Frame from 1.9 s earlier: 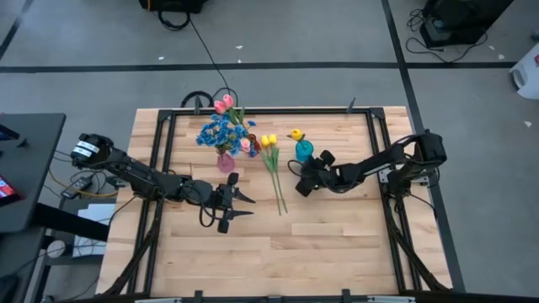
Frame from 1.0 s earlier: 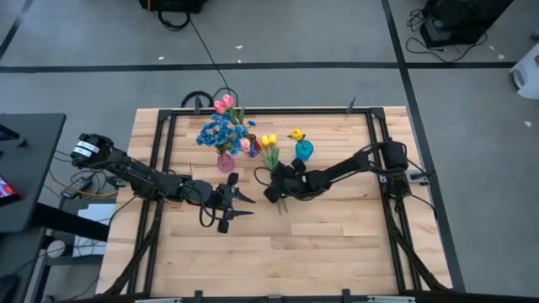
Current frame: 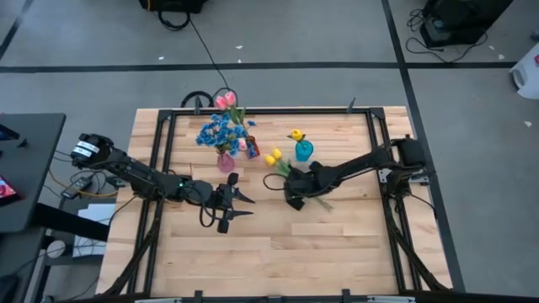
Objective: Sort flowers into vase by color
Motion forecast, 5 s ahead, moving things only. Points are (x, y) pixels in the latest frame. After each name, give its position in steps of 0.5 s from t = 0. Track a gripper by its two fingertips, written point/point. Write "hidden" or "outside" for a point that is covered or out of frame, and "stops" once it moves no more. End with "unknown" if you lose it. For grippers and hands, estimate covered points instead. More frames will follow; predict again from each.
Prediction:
yellow tulip: (294, 179) (301, 185) (302, 186) (302, 186) (303, 187) (313, 184) (335, 171) (326, 132) (311, 104) (311, 106) (302, 117)
robot's right gripper: (298, 186)/(299, 186) (308, 185)/(308, 185) (306, 199)/(309, 194) (304, 198)/(307, 193) (305, 196)/(307, 192) (314, 187)/(314, 187) (343, 182)/(343, 182) (331, 140)/(331, 140) (311, 114)/(311, 114) (309, 115)/(309, 115) (301, 124)/(301, 124)

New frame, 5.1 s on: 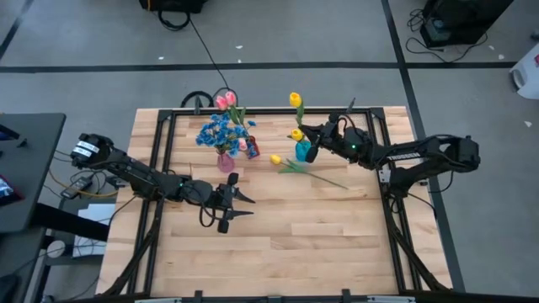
yellow tulip: (300, 119) (297, 125) (292, 128) stops
yellow tulip: (303, 171) (303, 171) (303, 171) (303, 171) (304, 171) (306, 172) (319, 164) (334, 148) (323, 121) (316, 102) (311, 104)
robot's right gripper: (299, 126)/(300, 126) (299, 134)/(302, 131) (317, 153)/(320, 148) (314, 176)/(317, 171) (305, 174)/(308, 169) (307, 174)/(307, 173) (331, 189)/(331, 189) (348, 161)/(348, 161) (318, 127)/(318, 127) (318, 112)/(318, 112) (308, 112)/(308, 112)

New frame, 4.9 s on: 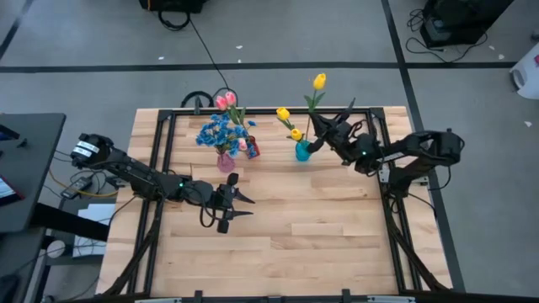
yellow tulip: (291, 128) (291, 128) (296, 127) (301, 125) stops
yellow tulip: (313, 103) (304, 110) (308, 124) (312, 130) (302, 131) stops
robot's left gripper: (255, 203)/(253, 213) (254, 203)/(253, 213) (255, 203)/(253, 213) (255, 203)/(253, 213) (245, 201)/(242, 211) (227, 189)/(225, 199) (221, 184)/(220, 193) (213, 178)/(213, 188) (206, 172)/(206, 181) stops
robot's right gripper: (311, 112)/(311, 112) (304, 118)/(304, 117) (309, 130)/(310, 129) (312, 139)/(315, 134) (324, 141)/(328, 135) (325, 147)/(328, 141) (325, 156)/(327, 150) (334, 152)/(336, 146) (342, 153)/(344, 146) (343, 148)/(345, 142) (343, 148)/(345, 142)

